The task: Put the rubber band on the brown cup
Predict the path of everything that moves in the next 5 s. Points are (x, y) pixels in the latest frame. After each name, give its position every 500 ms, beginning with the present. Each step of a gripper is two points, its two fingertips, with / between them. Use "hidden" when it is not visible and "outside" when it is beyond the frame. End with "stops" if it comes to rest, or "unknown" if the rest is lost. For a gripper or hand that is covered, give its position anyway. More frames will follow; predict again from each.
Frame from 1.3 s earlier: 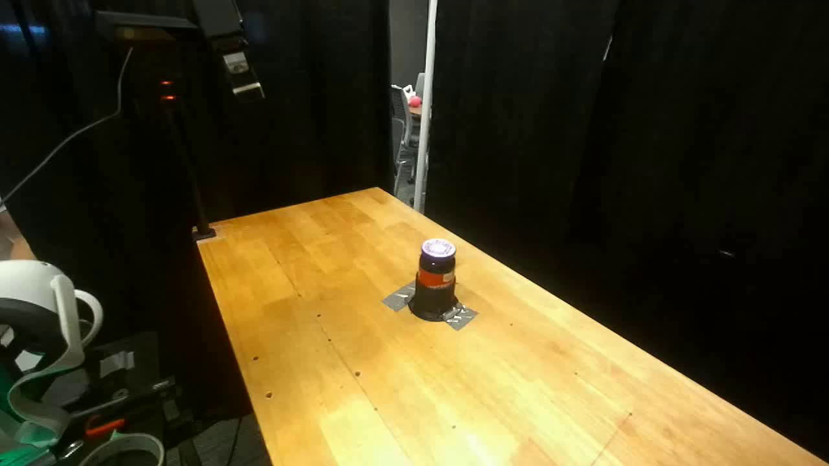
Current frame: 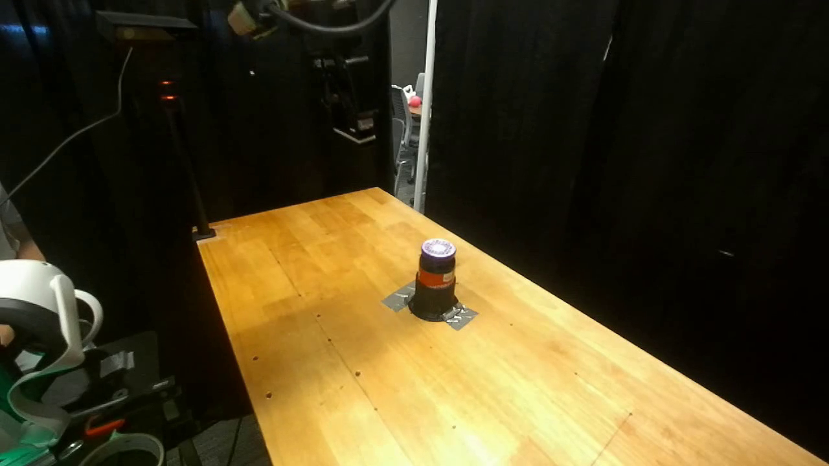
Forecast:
rubber band: (354, 135) (383, 171) (413, 207) (436, 225) (449, 240) (456, 252) (442, 254) (427, 257) (418, 261) (416, 260) (401, 251)
robot gripper: (367, 142)/(342, 135) (395, 181)/(372, 168) (424, 220)/(403, 202) (447, 239)/(424, 218) (461, 256)/(438, 232) (467, 269)/(445, 244) (452, 270)/(431, 244) (436, 271)/(416, 245) (426, 274)/(407, 249) (422, 272)/(412, 253) (404, 264)/(408, 249)

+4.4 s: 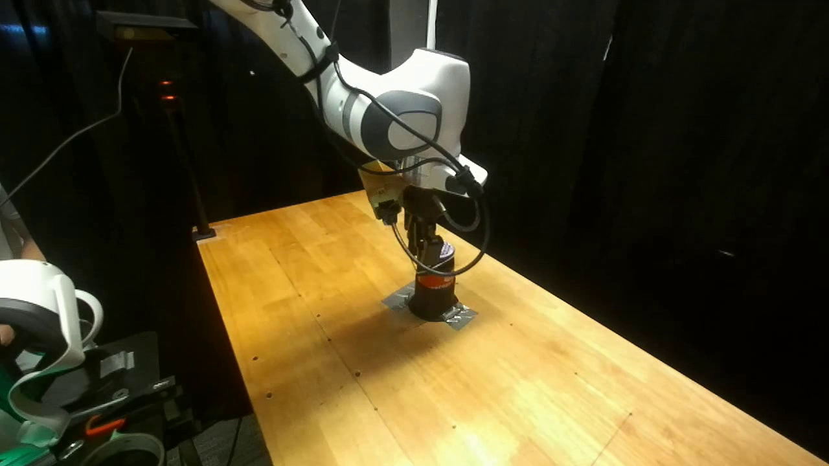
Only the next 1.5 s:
rubber band: (420, 261) (403, 252) (398, 249) (395, 248)
robot gripper: (426, 274)/(413, 254) (407, 265)/(408, 249) (397, 261)/(407, 249) (388, 257)/(407, 250)

